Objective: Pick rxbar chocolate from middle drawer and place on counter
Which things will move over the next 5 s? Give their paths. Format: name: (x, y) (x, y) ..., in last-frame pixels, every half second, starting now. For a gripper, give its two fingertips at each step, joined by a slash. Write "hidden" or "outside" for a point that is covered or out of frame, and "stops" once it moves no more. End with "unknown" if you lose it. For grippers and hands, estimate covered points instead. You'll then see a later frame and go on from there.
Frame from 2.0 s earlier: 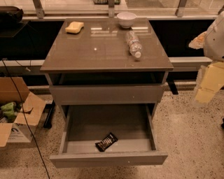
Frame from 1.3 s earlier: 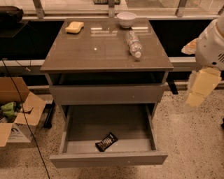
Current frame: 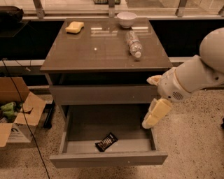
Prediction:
robot gripper: (144, 126)/(147, 80) (142, 128)/(145, 85) (140, 130)/(143, 89) (131, 137)/(136, 101) (120, 145)/(128, 114) (113, 150)/(123, 123) (111, 152)/(122, 126) (105, 152)/(115, 125) (102, 149)/(113, 123) (100, 145)/(112, 121) (99, 141)/(111, 119)

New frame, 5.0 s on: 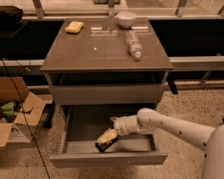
black rxbar chocolate bar: (106, 142) (106, 142) (106, 142) (106, 142) (106, 142) (106, 142) (108, 142) (111, 141) (111, 139) (110, 137) (109, 133)
robot gripper: (99, 141)/(111, 119) (100, 138)/(112, 117) (100, 139)/(113, 118) (100, 142)/(114, 120) (102, 146)/(117, 123) (100, 147)/(115, 126) (100, 143)/(114, 127) (101, 140)/(107, 132) (101, 137)/(103, 133) (100, 133)/(102, 130) (99, 129)/(100, 127)

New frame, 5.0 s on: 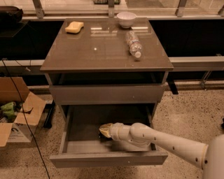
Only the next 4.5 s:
black rxbar chocolate bar: (109, 133) (111, 131) (114, 127) (115, 117) (114, 98) (112, 75) (110, 51) (109, 50) (112, 41) (114, 36)
robot gripper: (99, 129)/(100, 127) (102, 128)/(103, 125) (105, 123)/(105, 121) (105, 113)/(106, 110) (104, 94)/(105, 91) (102, 71)/(102, 68) (100, 48)/(100, 45) (100, 46)/(100, 43) (103, 36)/(103, 33) (105, 29)/(105, 26)

